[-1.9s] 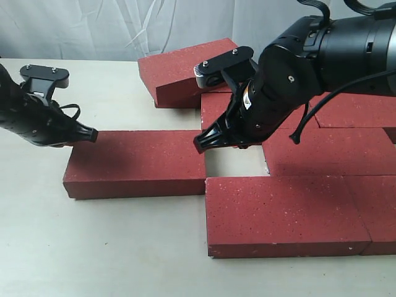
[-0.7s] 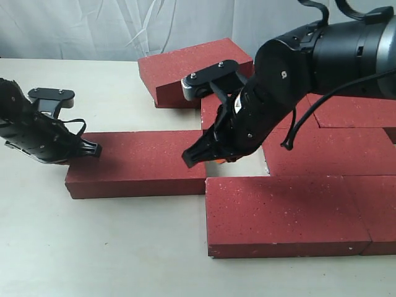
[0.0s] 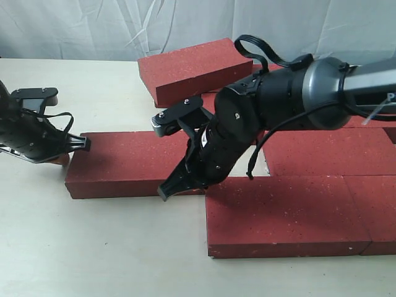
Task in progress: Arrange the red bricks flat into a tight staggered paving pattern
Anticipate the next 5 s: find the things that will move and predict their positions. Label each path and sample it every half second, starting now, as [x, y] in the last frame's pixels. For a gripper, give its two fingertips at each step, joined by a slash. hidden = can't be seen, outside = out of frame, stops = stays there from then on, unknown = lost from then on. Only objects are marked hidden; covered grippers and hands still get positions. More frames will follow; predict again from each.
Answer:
robot's left gripper: [68, 160]/[68, 160] [69, 160]/[69, 160] [69, 160]/[69, 160] [83, 158]/[83, 158] [76, 155]/[76, 155] [71, 155]/[72, 155] [72, 159]/[72, 159] [69, 157]/[69, 157] [65, 156]/[65, 156] [67, 155]/[67, 155] [77, 154]/[78, 154]
robot's right gripper: [190, 187]/[190, 187] [191, 185]/[191, 185] [195, 171]/[195, 171] [219, 135]/[219, 135] [217, 140]/[217, 140] [227, 138]/[227, 138] [225, 136]/[225, 136] [221, 136]/[221, 136] [209, 149]/[209, 149] [207, 157]/[207, 157] [209, 159]/[209, 159]

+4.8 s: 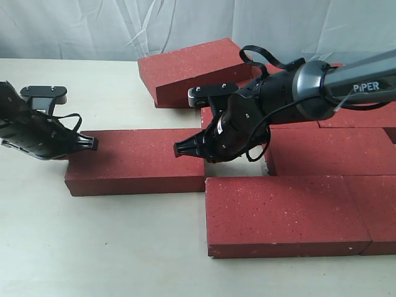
robot's left gripper: [75, 156]/[75, 156] [85, 152]/[85, 152] [85, 152]/[85, 152] [84, 152]/[84, 153] [73, 149]/[73, 149] [75, 150]/[75, 150] [75, 151]/[76, 151] [82, 152]/[82, 152] stops
robot's right gripper: [209, 159]/[209, 159] [209, 160]/[209, 160] [211, 149]/[211, 149] [212, 139]/[212, 139] [207, 138]/[207, 138] [207, 141]/[207, 141] [199, 152]/[199, 152] [200, 140]/[200, 140] [210, 134]/[210, 134] [213, 141]/[213, 141] [215, 135]/[215, 135]

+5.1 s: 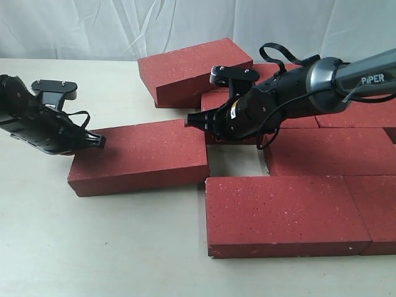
red brick: [140, 157] [140, 157] [140, 157] [140, 156] [140, 150] [139, 153] [139, 156] [139, 156] [145, 157] [155, 159] [165, 161]
robot's left gripper: [84, 151]/[84, 151] [67, 150]/[68, 150] [78, 147]/[79, 147] [84, 146]/[84, 146] [68, 136]/[68, 136] [64, 135]/[64, 135] [64, 136]/[64, 136] [65, 137]/[66, 137] [68, 147]/[68, 147] [77, 151]/[77, 151] [102, 153]/[102, 153]
robot's right gripper: [215, 135]/[215, 135] [215, 135]/[215, 135] [216, 135]/[216, 135] [216, 135]/[216, 135] [218, 124]/[218, 124] [218, 134]/[218, 134] [226, 129]/[226, 129] [206, 124]/[206, 124] [202, 143]/[202, 143] [207, 139]/[207, 139] [213, 136]/[213, 136]

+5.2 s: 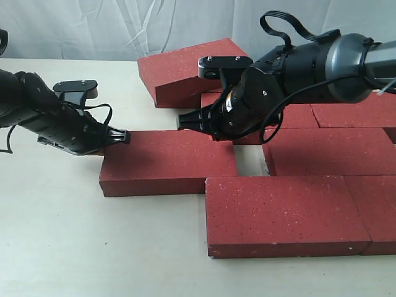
red brick: [170, 161] [182, 161] [194, 161] [207, 160] stops
robot's left gripper: [109, 153]/[109, 153] [118, 152]/[118, 152] [131, 151]/[131, 151] [146, 150]/[146, 150] [142, 168]/[143, 168] [133, 173]/[133, 173] [87, 140]/[87, 140] [50, 72]/[50, 72] [80, 78]/[81, 78] [103, 74]/[104, 74] [124, 82]/[124, 82]
robot's right gripper: [213, 136]/[213, 136] [213, 137]/[213, 137] [213, 137]/[213, 137] [213, 137]/[213, 137] [213, 140]/[213, 140] [234, 151]/[234, 151] [246, 167]/[246, 167] [253, 113]/[253, 113] [264, 43]/[264, 43] [270, 44]/[270, 44] [264, 44]/[264, 44]

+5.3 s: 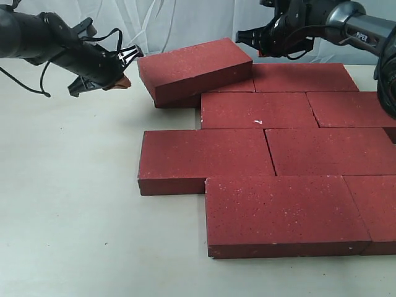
red brick: [194, 71] [188, 70] [188, 71] [184, 73] [180, 56] [158, 54] [121, 74] [96, 91] [82, 103] [78, 114] [80, 122]
robot's left gripper: [131, 86]/[131, 86] [133, 85]/[133, 85] [133, 82]/[133, 82] [133, 84]/[133, 84] [128, 69]/[128, 69] [100, 72]/[101, 72] [55, 99]/[55, 99] [40, 96]/[40, 95] [25, 102]/[25, 102] [18, 112]/[18, 112] [15, 115]/[15, 115]
robot's right gripper: [259, 55]/[259, 55] [240, 70]/[240, 70] [248, 58]/[248, 58] [233, 66]/[233, 66] [235, 40]/[235, 40] [216, 38]/[216, 38] [170, 58]/[170, 58] [156, 92]/[156, 92] [137, 113]/[137, 113] [141, 115]/[141, 115] [177, 78]/[177, 78]

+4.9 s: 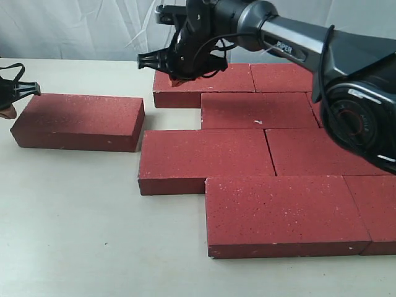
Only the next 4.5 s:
red brick: [79, 122] [82, 121] [92, 118] [90, 117] [89, 117] [87, 117] [88, 117] [91, 115] stops
robot's left gripper: [15, 115]/[15, 115] [22, 121]/[22, 121] [36, 131]/[36, 131] [33, 121]/[33, 121] [32, 115]/[33, 115] [31, 114]/[31, 114] [32, 118]/[32, 118] [41, 116]/[41, 116] stops
robot's right gripper: [169, 85]/[169, 85] [172, 92]/[172, 92] [127, 112]/[127, 112] [164, 107]/[164, 107] [151, 121]/[151, 121] [152, 119]/[152, 119] [144, 117]/[144, 117] [153, 112]/[153, 112] [170, 107]/[170, 107] [148, 111]/[148, 111]

